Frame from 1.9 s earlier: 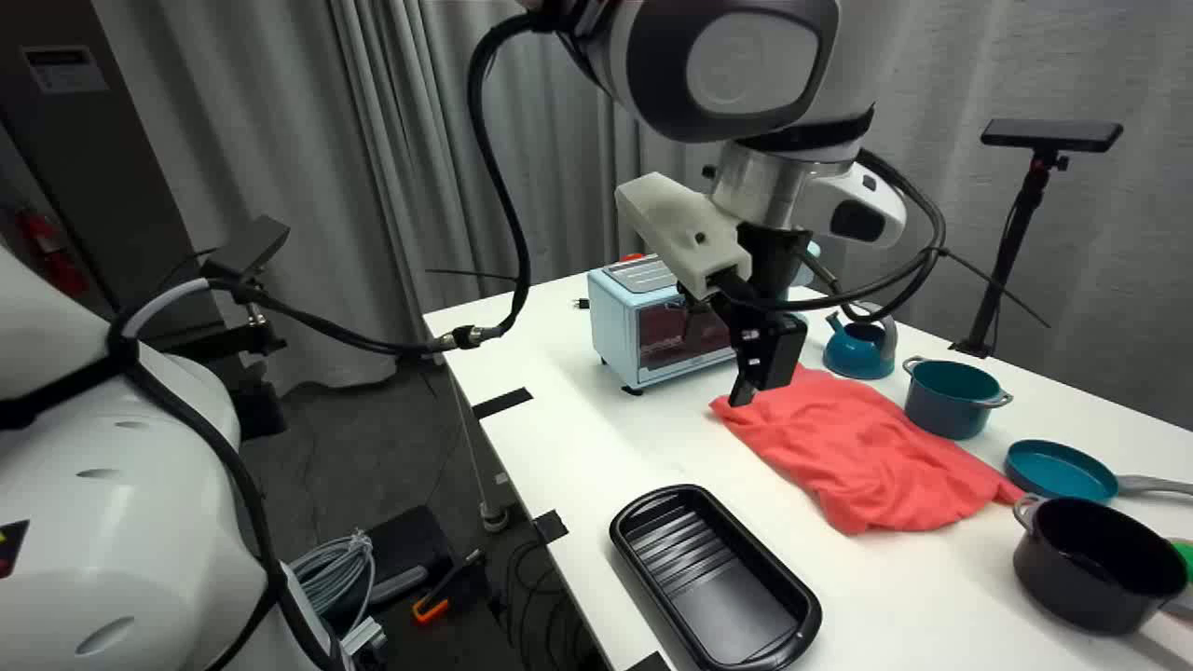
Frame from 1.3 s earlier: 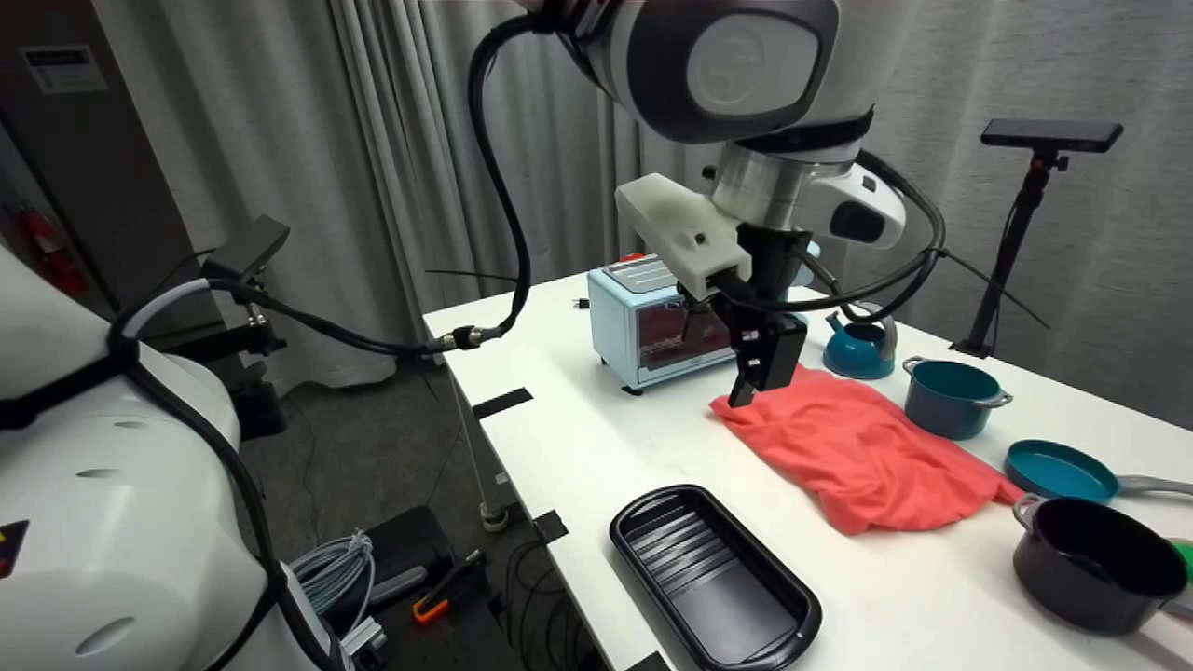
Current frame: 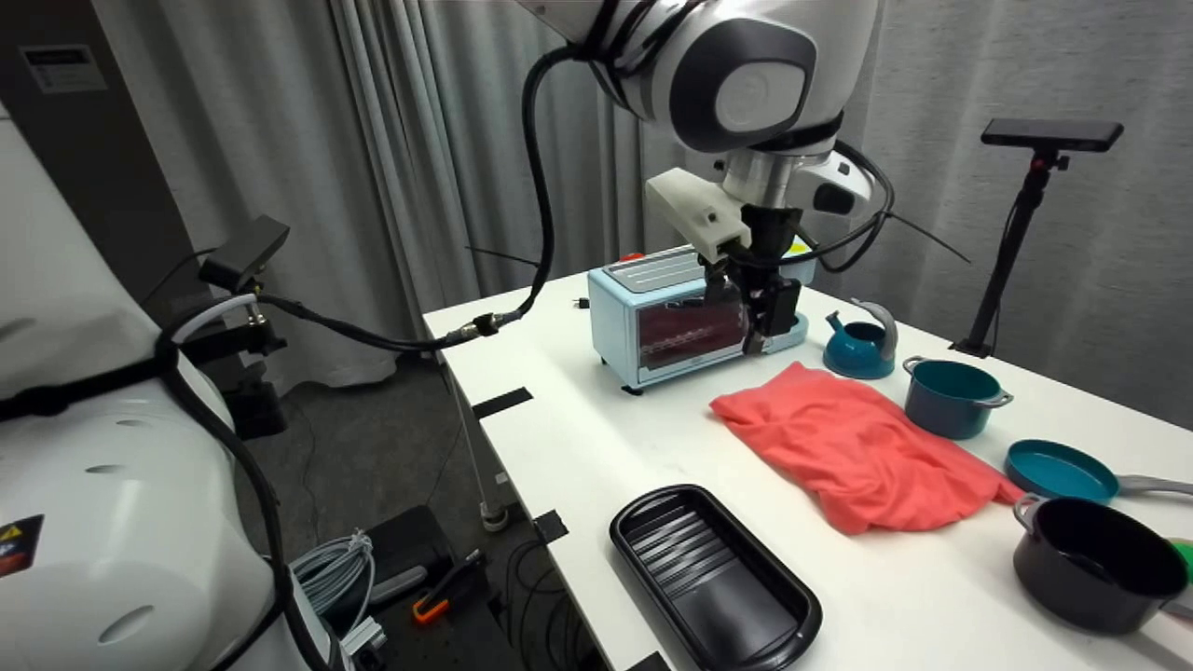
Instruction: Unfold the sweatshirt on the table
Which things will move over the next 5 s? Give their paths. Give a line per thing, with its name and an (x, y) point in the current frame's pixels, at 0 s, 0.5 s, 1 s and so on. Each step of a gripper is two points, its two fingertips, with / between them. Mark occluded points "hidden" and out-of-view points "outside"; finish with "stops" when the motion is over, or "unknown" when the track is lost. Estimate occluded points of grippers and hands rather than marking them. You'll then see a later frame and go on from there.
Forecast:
gripper: (751, 352)/(714, 308) (782, 351)/(746, 315) (807, 342)/(770, 310) (809, 342)/(772, 311) (809, 376)/(772, 344) (807, 384)/(769, 354) (814, 364)/(776, 338) (829, 375)/(790, 351) (838, 383)/(809, 365) (830, 380)/(824, 376) (831, 386)/(814, 375)

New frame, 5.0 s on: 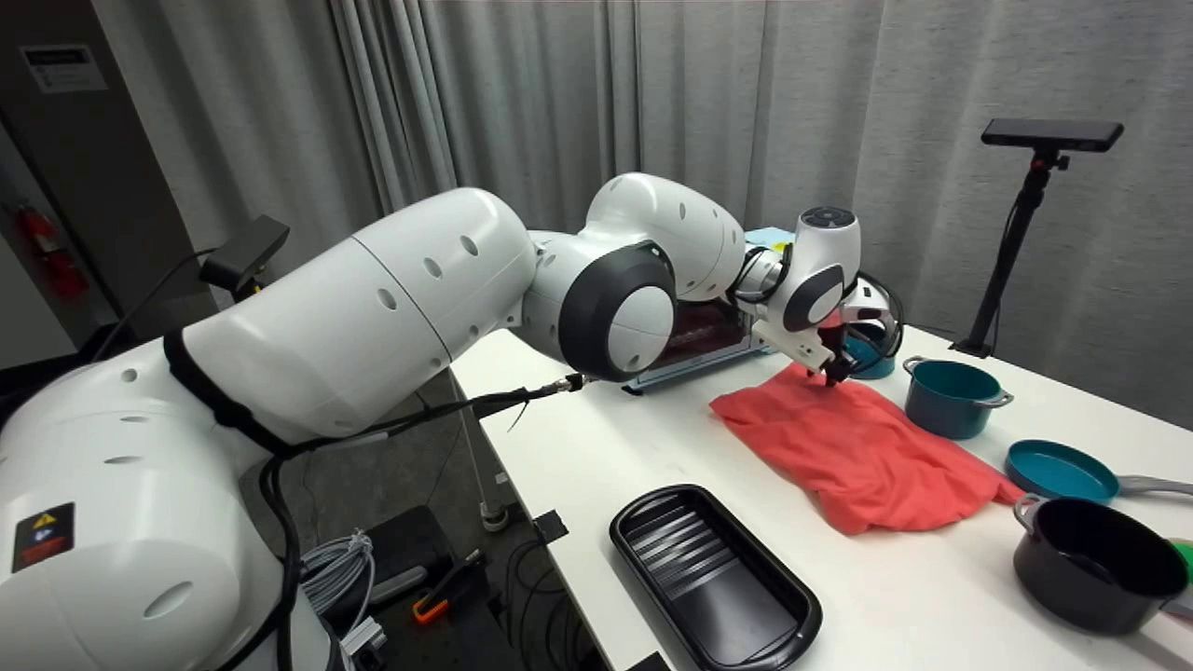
red sweatshirt: (861, 449) (861, 449) (861, 449) (861, 448) (861, 446) (861, 441) (861, 436) (855, 451) (841, 457) (831, 468) (821, 478)
gripper: (831, 386)/(814, 375) (832, 392)/(796, 368) (831, 394)/(803, 376) (822, 387)/(816, 383) (826, 376)/(825, 375) (861, 336)/(859, 335) (867, 336)/(865, 334) (798, 378)/(796, 376) (721, 441)/(719, 439) (681, 476)/(680, 475) (659, 478)/(658, 476)

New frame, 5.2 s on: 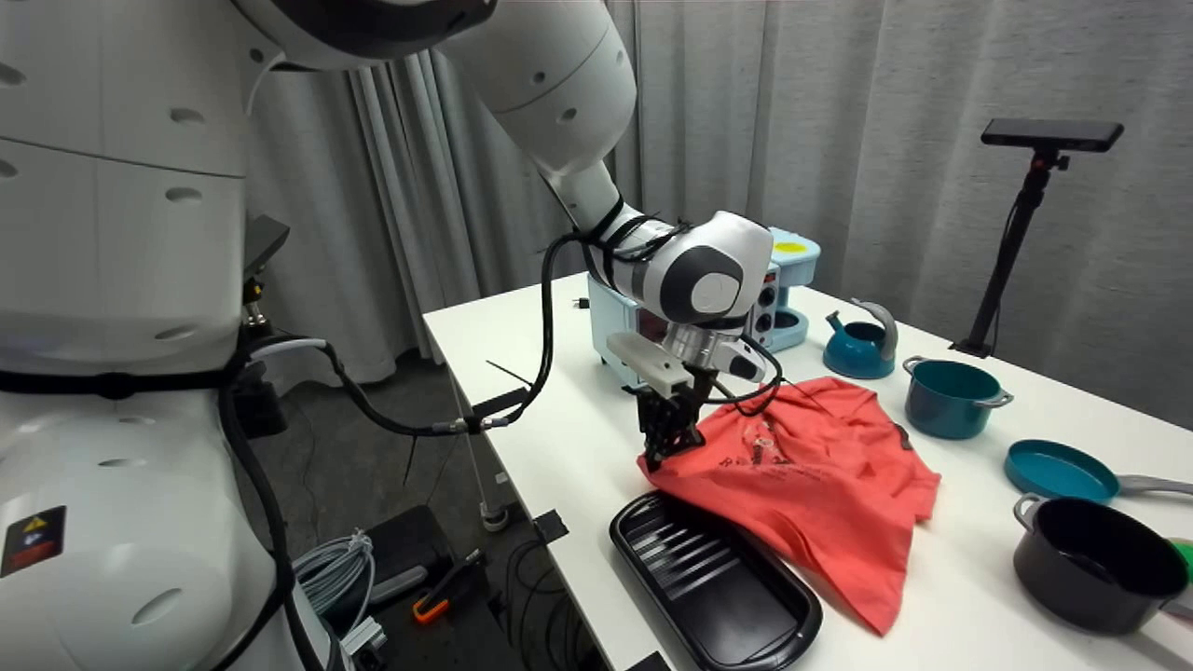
red sweatshirt: (816, 483) (799, 478) (794, 477) (792, 477) (792, 477) (792, 477) (792, 477) (792, 477) (792, 477) (788, 472) (784, 467)
gripper: (651, 470)/(649, 468) (634, 450)/(632, 448) (643, 441)/(634, 427) (704, 408)/(677, 375) (771, 379)/(736, 343) (801, 399)/(767, 364) (813, 418)/(780, 383) (832, 431)/(804, 395) (830, 425)/(818, 407) (828, 412)/(826, 410) (827, 370)/(826, 368)

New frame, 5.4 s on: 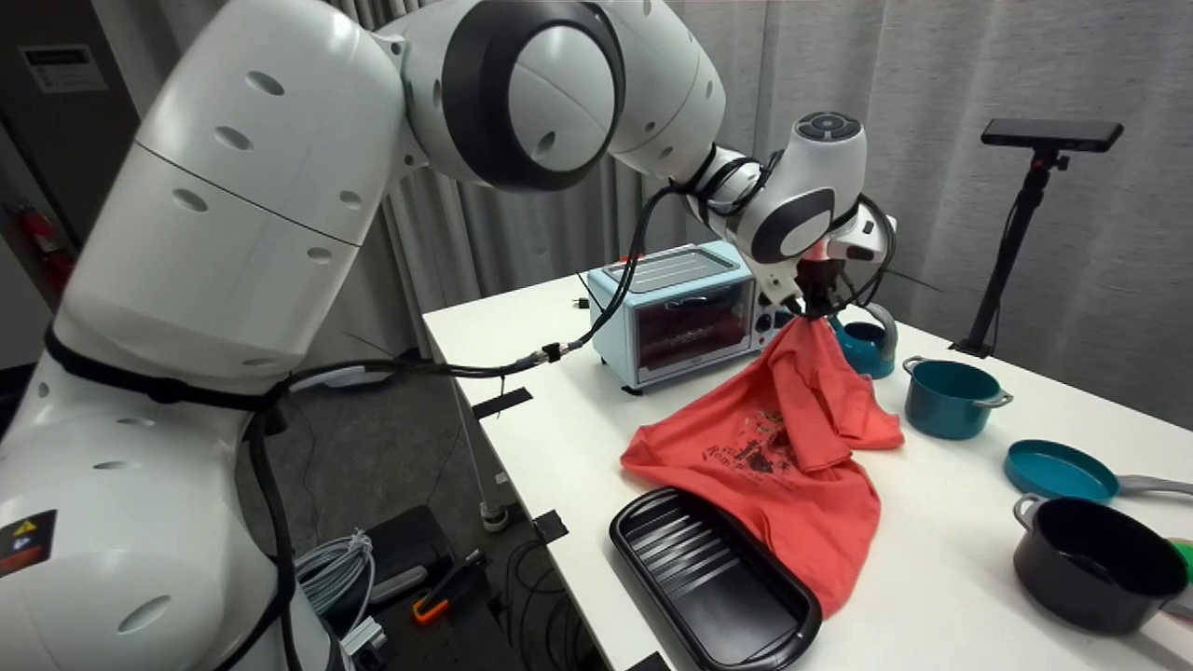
gripper: (815, 318)/(814, 317) (776, 352)/(764, 338) (800, 373)/(769, 339) (829, 395)/(795, 360) (844, 420)/(809, 385) (844, 426)/(826, 406) (835, 417)/(834, 417) (825, 385)/(825, 385) (766, 326)/(765, 326) (690, 330)/(690, 329) (636, 330)/(636, 329)

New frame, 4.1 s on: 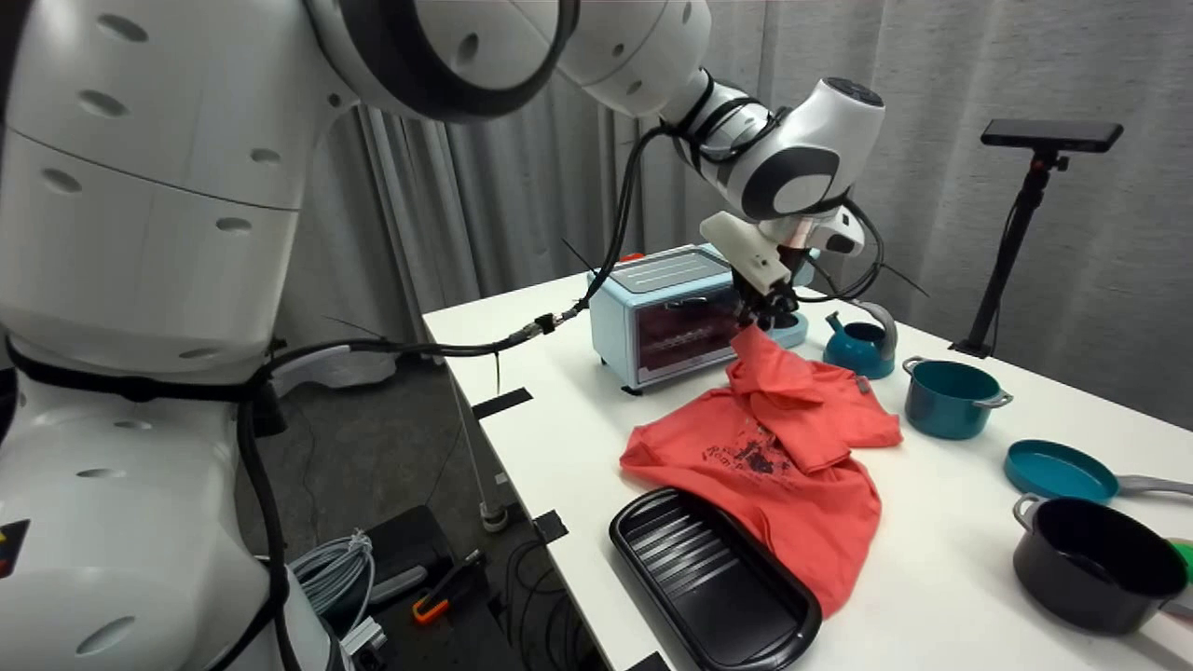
gripper: (747, 325)/(747, 324) (672, 329)/(671, 329) (627, 330)/(627, 330) (634, 341)/(613, 318) (707, 340)/(663, 302) (786, 363)/(742, 328) (858, 414)/(812, 377) (874, 452)/(833, 411) (849, 468)/(811, 427) (835, 457)/(802, 420) (811, 448)/(799, 435)

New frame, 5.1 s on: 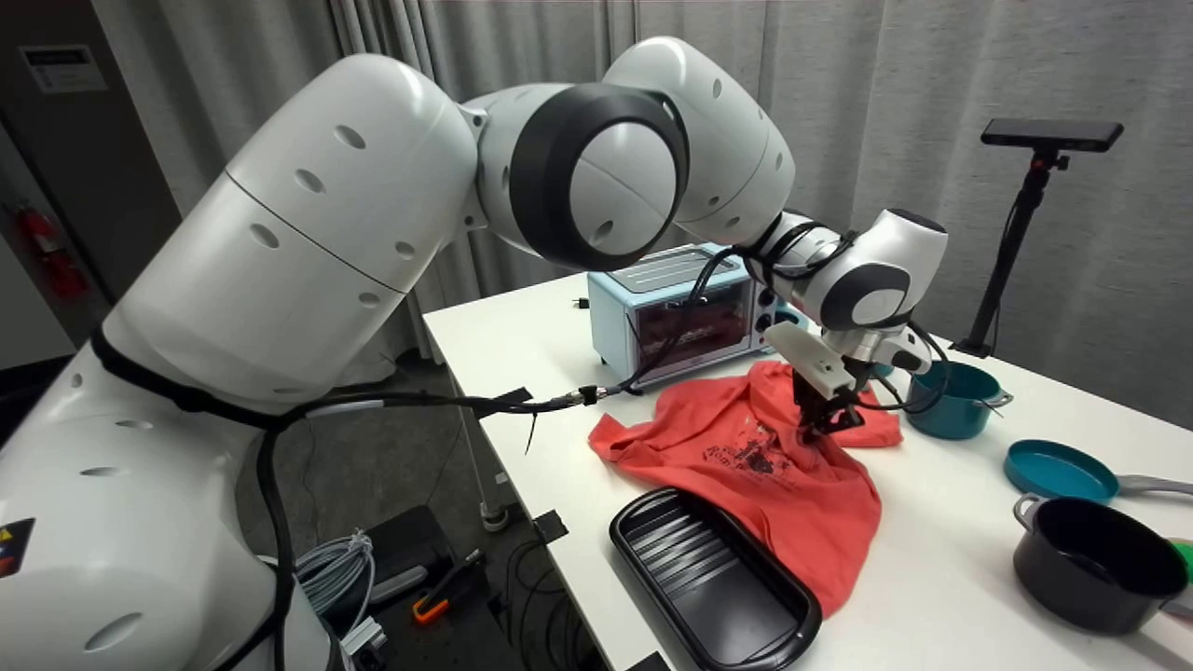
red sweatshirt: (768, 468) (770, 466) (772, 464) (778, 460) (802, 456) (817, 456) (817, 461) (813, 468) (811, 474) stops
gripper: (808, 443)/(802, 437) (812, 426)/(810, 424) (854, 369)/(852, 366) (966, 344)/(964, 341) (1114, 321)/(1110, 318) outside outside (1099, 385)/(1095, 382) (1110, 470)/(1104, 466) (1127, 517)/(1082, 490) (1156, 485)/(1056, 430)

